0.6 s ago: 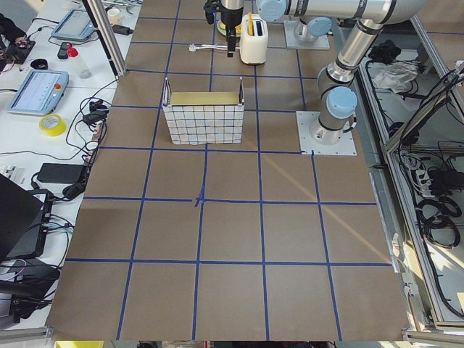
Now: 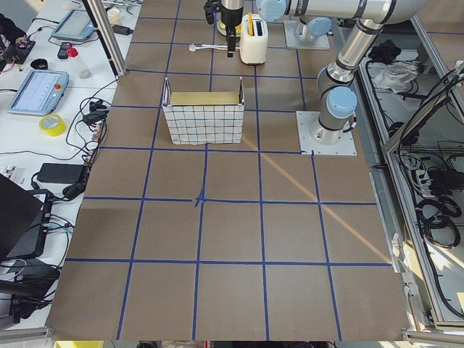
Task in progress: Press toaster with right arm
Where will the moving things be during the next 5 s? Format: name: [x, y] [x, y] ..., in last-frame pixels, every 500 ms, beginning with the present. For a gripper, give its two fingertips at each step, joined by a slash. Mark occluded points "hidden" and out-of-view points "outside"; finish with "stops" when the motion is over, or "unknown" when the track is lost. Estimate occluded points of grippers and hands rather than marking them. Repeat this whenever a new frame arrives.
robot's right gripper: outside outside outside outside outside outside outside outside [251, 0]/[251, 0] [254, 7]/[254, 7] [256, 11]/[256, 11]

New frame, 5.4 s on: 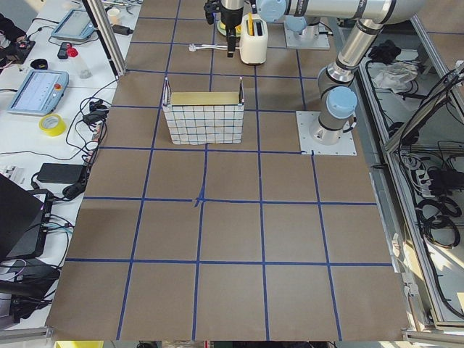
robot's right gripper: [257, 15]/[257, 15] [256, 16]/[256, 16] [256, 18]/[256, 18] [256, 21]/[256, 21] [255, 19]/[255, 19] [253, 6]/[254, 6] outside outside outside outside outside

